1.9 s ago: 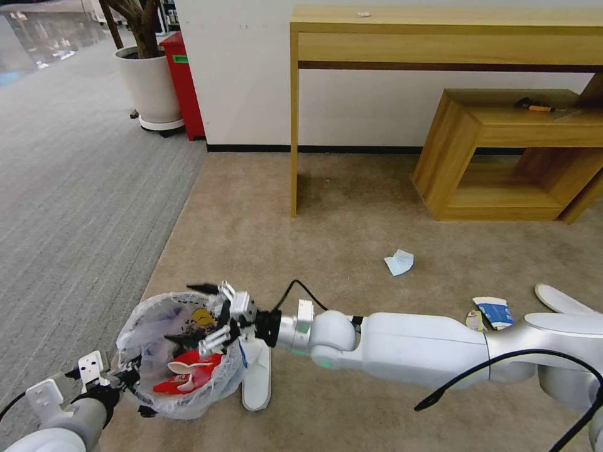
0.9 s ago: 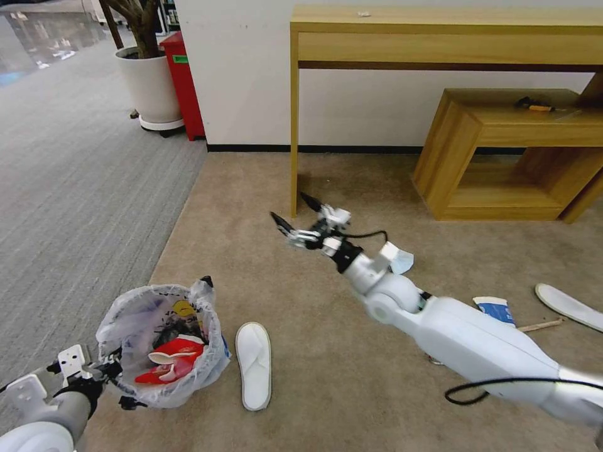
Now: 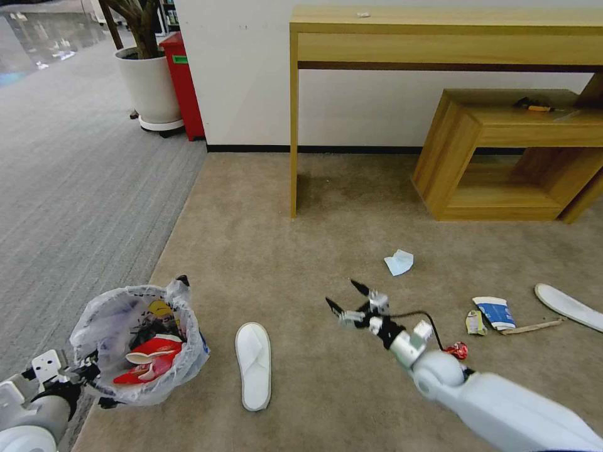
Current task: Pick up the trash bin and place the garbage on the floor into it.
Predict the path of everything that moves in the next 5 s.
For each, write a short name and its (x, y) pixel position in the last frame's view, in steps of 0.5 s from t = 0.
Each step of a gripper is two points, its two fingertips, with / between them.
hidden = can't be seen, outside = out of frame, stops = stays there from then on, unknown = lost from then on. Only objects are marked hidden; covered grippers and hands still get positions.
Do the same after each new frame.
trash bin with plastic liner: (139, 344) (141, 345) (138, 345) (119, 347) (110, 345) (112, 339) (116, 335) (120, 332) (125, 329) stops
robot's left gripper: (98, 353)/(98, 353) (100, 354)/(100, 354) (95, 356)/(96, 356) (75, 360)/(75, 360) (66, 360)/(66, 360) (68, 353)/(68, 353) (74, 347)/(74, 347) (79, 342)/(80, 342) (82, 340)/(82, 340) stops
robot's right gripper: (353, 292)/(328, 309) (343, 325)/(321, 347) (334, 335)/(314, 359) (328, 331)/(308, 354) (318, 338)/(298, 361) (301, 346)/(281, 369) (280, 345)/(258, 367) (281, 344)/(260, 365) (285, 343)/(264, 363) (278, 344)/(257, 365) (276, 345)/(255, 365)

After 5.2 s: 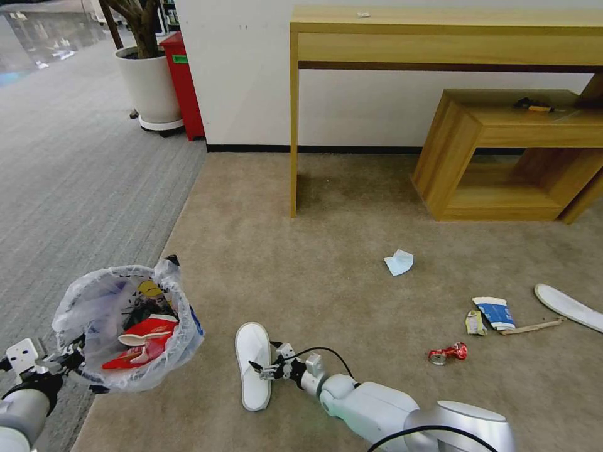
trash bin with plastic liner: (128, 327) (128, 326) (129, 326) (131, 327) (136, 326) (138, 327) (142, 334) (151, 345) (160, 351) (165, 356) (171, 358)
white slipper: (253, 366) (253, 366) (253, 366) (253, 366) (255, 366) (259, 365) (266, 357) (282, 338) (299, 314) (301, 290) (283, 269)
robot's left gripper: (84, 339)/(85, 338) (84, 339)/(84, 338) (84, 337)/(85, 337) (88, 339)/(88, 339) (92, 337)/(92, 337) (95, 335)/(95, 335) (97, 346)/(98, 346) (111, 354)/(111, 354) (119, 359)/(119, 359) (122, 362)/(123, 362) (130, 365)/(130, 365)
robot's right gripper: (271, 344)/(250, 363) (259, 342)/(238, 361) (257, 342)/(235, 360) (263, 340)/(244, 354) (254, 345)/(249, 350) (252, 349)/(251, 349) (262, 338)/(262, 338) (277, 319)/(277, 319) (296, 295)/(296, 295) (299, 273)/(299, 273) (284, 245)/(284, 245)

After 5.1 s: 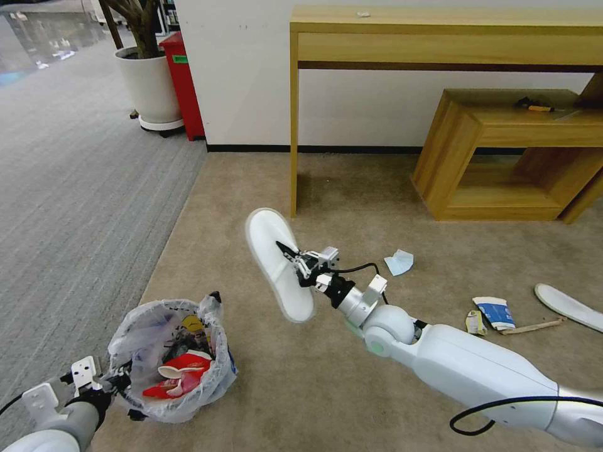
trash bin with plastic liner: (172, 359) (176, 358) (176, 358) (177, 358) (182, 359) (186, 358) (189, 358) (190, 356) (186, 347) (179, 346) (175, 345)
white slipper: (279, 265) (242, 262) (196, 276) (150, 292) (114, 308) (121, 306) (127, 304) (139, 310) (172, 342) (168, 340) (164, 339)
robot's left gripper: (132, 364)/(132, 364) (136, 363)/(136, 363) (135, 362)/(136, 362) (137, 362)/(137, 361) (144, 363)/(144, 363) (151, 365)/(151, 365) (152, 363)/(152, 363) (147, 356)/(147, 356) (143, 351)/(143, 351) (138, 354)/(139, 354) (134, 353)/(135, 353)
robot's right gripper: (277, 243)/(277, 244) (236, 238)/(236, 238) (191, 245)/(191, 246) (136, 276)/(136, 276) (106, 286)/(106, 286) (115, 286)/(115, 286) (121, 287)/(121, 287) (131, 283)/(124, 293) (137, 277)/(123, 297) (140, 263)/(125, 283) (210, 202)/(175, 225)

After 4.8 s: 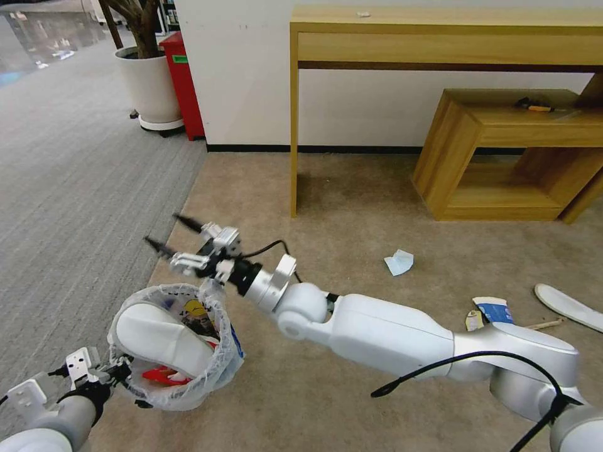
trash bin with plastic liner: (175, 346) (174, 345) (170, 340) (168, 338) (169, 340) (168, 341) (166, 340) (166, 341) (166, 342) (163, 344) (159, 347)
white slipper: (165, 339) (163, 338) (158, 333) (157, 331) (159, 333) (158, 333) (157, 334) (156, 335) (156, 336) (154, 337) (150, 339)
crushed red can: hidden hidden (448, 353) (448, 353) (448, 353) (448, 353) (448, 354) (449, 357) (452, 366) (455, 375) (457, 382)
robot's left gripper: (134, 353)/(134, 353) (133, 352)/(133, 352) (128, 349)/(128, 348) (126, 345)/(126, 345) (126, 346)/(127, 346) (127, 347)/(127, 347) (124, 346)/(124, 346) (124, 347)/(124, 347) (123, 349)/(124, 349) (123, 349)/(123, 349) (119, 349)/(119, 349)
robot's right gripper: (180, 216)/(152, 239) (252, 190)/(217, 209) (335, 188)/(303, 198) (389, 214)/(357, 222) (421, 242)/(387, 250) (440, 256)/(404, 264) (435, 260)/(399, 268) (431, 260)/(396, 268) (428, 260)/(394, 268) stops

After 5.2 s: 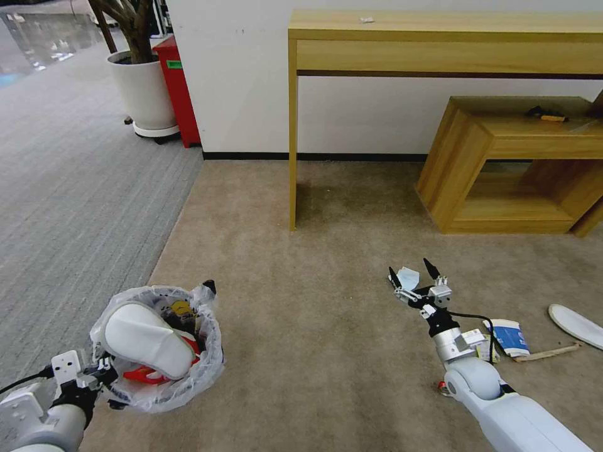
crushed red can: (458, 384) (457, 384) (449, 378) (416, 357) (383, 343) (351, 331) (340, 330) (334, 329) (333, 330) (333, 338) (335, 349)

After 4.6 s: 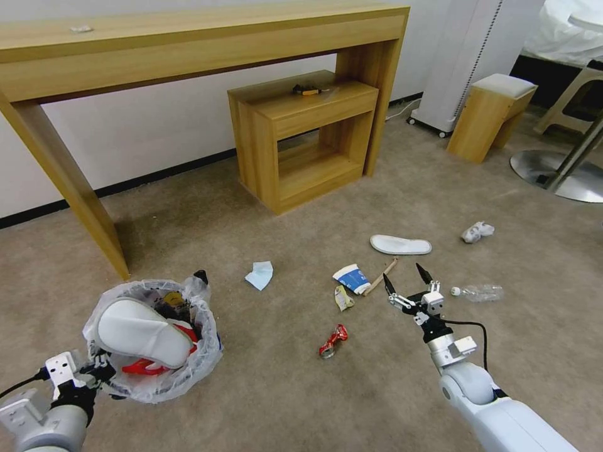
robot's right gripper: (416, 266)/(384, 276) (416, 266)/(384, 276) (424, 271)/(390, 281) (424, 313)/(395, 329) (418, 355)/(392, 376) (398, 364)/(372, 386) (381, 363)/(356, 383) (374, 367)/(348, 384) (358, 365)/(333, 381) (344, 369)/(320, 383) (330, 363)/(306, 375)

